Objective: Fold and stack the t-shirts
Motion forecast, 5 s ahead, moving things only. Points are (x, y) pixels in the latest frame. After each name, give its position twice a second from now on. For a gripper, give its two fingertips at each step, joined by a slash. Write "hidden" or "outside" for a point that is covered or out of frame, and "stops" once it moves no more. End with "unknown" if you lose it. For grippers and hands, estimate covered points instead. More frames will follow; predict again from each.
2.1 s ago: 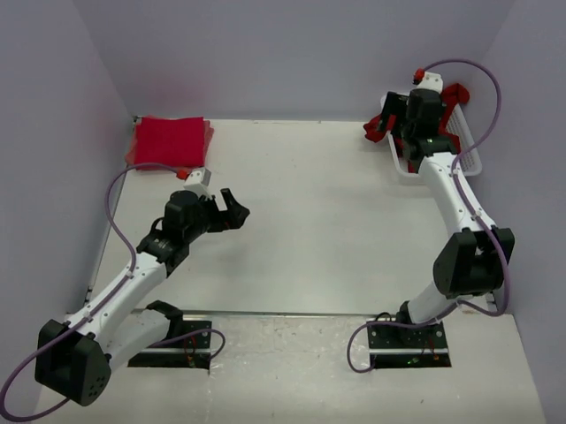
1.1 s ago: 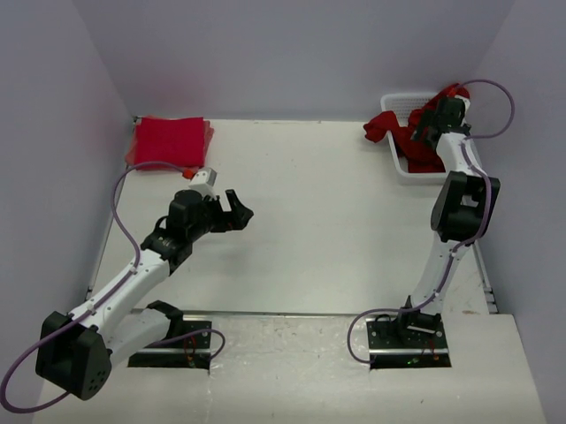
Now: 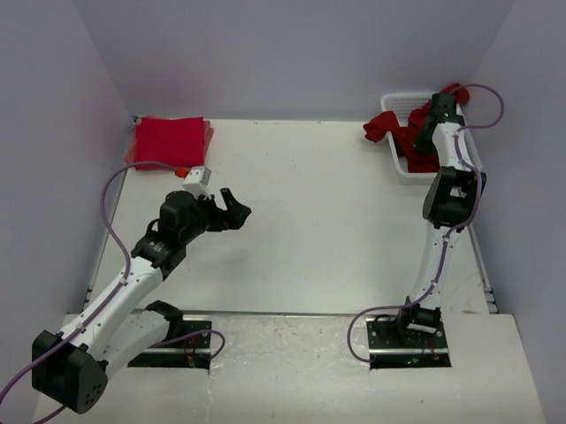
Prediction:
dark red t-shirt: (418, 134) (416, 131) (396, 105) (392, 164) (381, 199) (300, 175) (279, 169) stops
robot's left gripper: (224, 210)/(249, 209) (222, 215)/(248, 215) (222, 216)/(248, 215) (219, 212)/(245, 211) (215, 207)/(242, 206) (216, 201)/(245, 199) (244, 177)/(276, 181) (225, 184)/(249, 192) (203, 184)/(236, 184) (209, 169)/(240, 165) (225, 179)/(253, 176)
robot's right gripper: (421, 153)/(421, 153) (410, 97)/(410, 97) outside (482, 32)/(482, 32) (306, 40)/(306, 40) (285, 147)/(311, 141) (331, 165)/(361, 164) (327, 168)/(358, 167) (322, 174)/(351, 172) (324, 179)/(345, 179) (327, 183)/(346, 183)

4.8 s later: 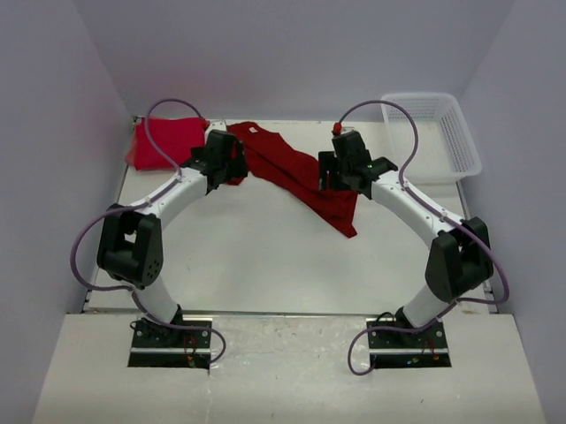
dark red t-shirt: (279, 169) (279, 169) (279, 169) (279, 169) (279, 169) (279, 169) (279, 169) (282, 176) (282, 181) stops
robot's left gripper: (211, 174)/(240, 170) (232, 176)/(259, 173) (200, 179)/(224, 169) (195, 182)/(217, 170) (194, 185)/(216, 173) (217, 169)/(234, 162) (234, 163)/(246, 159) (245, 183)/(257, 180) (247, 203)/(260, 200) (245, 204)/(259, 200) (237, 201)/(253, 197)
robot's right gripper: (322, 184)/(343, 183) (328, 187)/(345, 187) (328, 185)/(345, 186) (326, 184)/(343, 185) (326, 186)/(343, 186) (330, 186)/(337, 186) (335, 185)/(336, 185) (338, 178)/(343, 179) (335, 188)/(341, 189) (333, 195)/(340, 196) (336, 187)/(336, 187)

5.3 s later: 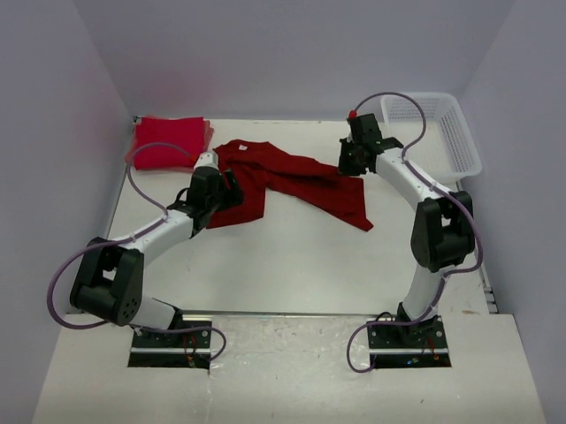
dark red t-shirt: (282, 181) (313, 183) (310, 179) (295, 172) (291, 190) (286, 186) (295, 188) (315, 161) (345, 167) (332, 147) (317, 155)
robot's left gripper: (223, 199)/(242, 194) (220, 204)/(240, 198) (227, 201)/(245, 197) (241, 195)/(256, 194) (238, 189)/(252, 190) (235, 188)/(249, 189) (234, 192)/(248, 193) (233, 196)/(247, 196) (240, 202)/(253, 204) (285, 230)/(296, 235) (301, 237)/(311, 243)
robot's right gripper: (340, 173)/(340, 173) (354, 109)/(354, 109) (346, 94)/(346, 94) (314, 72)/(314, 72) (298, 46)/(298, 46) (295, 59)/(295, 59) (293, 65)/(293, 65) (340, 1)/(340, 1) outside outside outside

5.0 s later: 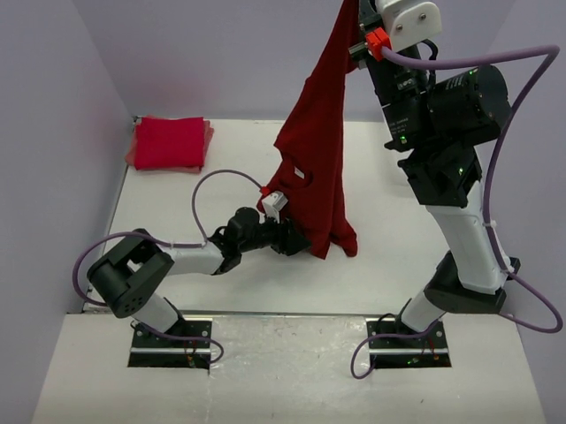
dark red t-shirt: (317, 155) (326, 157) (334, 158) (334, 159) (334, 161) (336, 160) (340, 159) (333, 162) (305, 160) (376, 171) (406, 203)
robot's left gripper: (301, 237)/(311, 243) (307, 237)/(318, 244) (324, 238)/(334, 245) (312, 238)/(323, 243) (324, 250)/(333, 256) (332, 247)/(342, 253) (344, 245)/(344, 245) (300, 217)/(300, 217) (210, 175)/(210, 175) (193, 169)/(193, 169) (273, 223)/(273, 223)

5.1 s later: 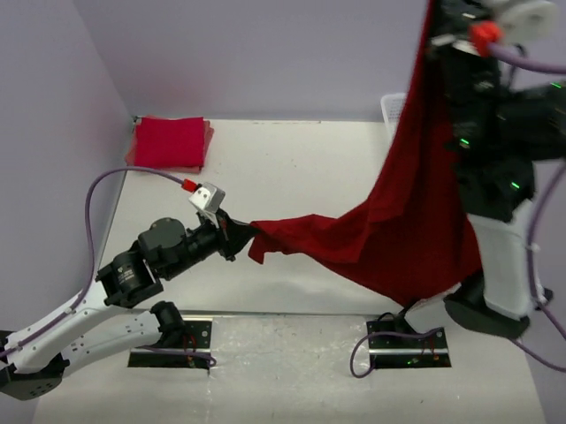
dark red t-shirt: (409, 212) (308, 236) (293, 239) stops
robot's left gripper: (259, 227)/(259, 227) (236, 237)/(236, 237) (236, 232)/(236, 232) (245, 226)/(245, 226) (222, 216)/(239, 214) (258, 189)/(266, 189) (261, 184)/(268, 184) (257, 179)/(264, 179) stops
robot's right gripper: outside (263, 114)/(263, 114) (285, 98)/(288, 96) (299, 116)/(323, 114) (317, 184)/(334, 185) (324, 231)/(338, 231) (329, 232)/(340, 233) (329, 235)/(339, 235) (325, 234)/(335, 234) (324, 236)/(331, 236) (327, 237)/(328, 237)

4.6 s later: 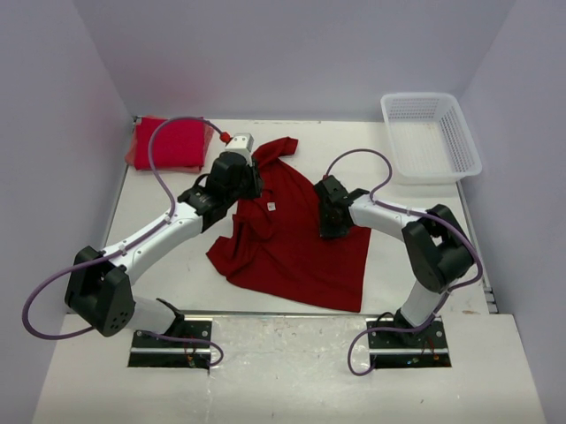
robot's left gripper: (256, 182)/(262, 182) (255, 182)/(262, 182) (256, 176)/(267, 177) (271, 151)/(279, 153) (268, 149)/(273, 152) (272, 153)/(278, 156) (274, 158)/(280, 161) (274, 164)/(279, 167) (273, 168)/(273, 168) (247, 169)/(247, 169) (254, 179)/(263, 181)
robot's right gripper: (325, 237)/(330, 237) (328, 237)/(328, 237) (329, 217)/(329, 217) (329, 222)/(329, 222) (329, 224)/(329, 224) (328, 226)/(328, 226) (328, 227)/(328, 227) (327, 227)/(327, 227) (327, 228)/(327, 228) (330, 238)/(330, 238) (329, 245)/(329, 245)

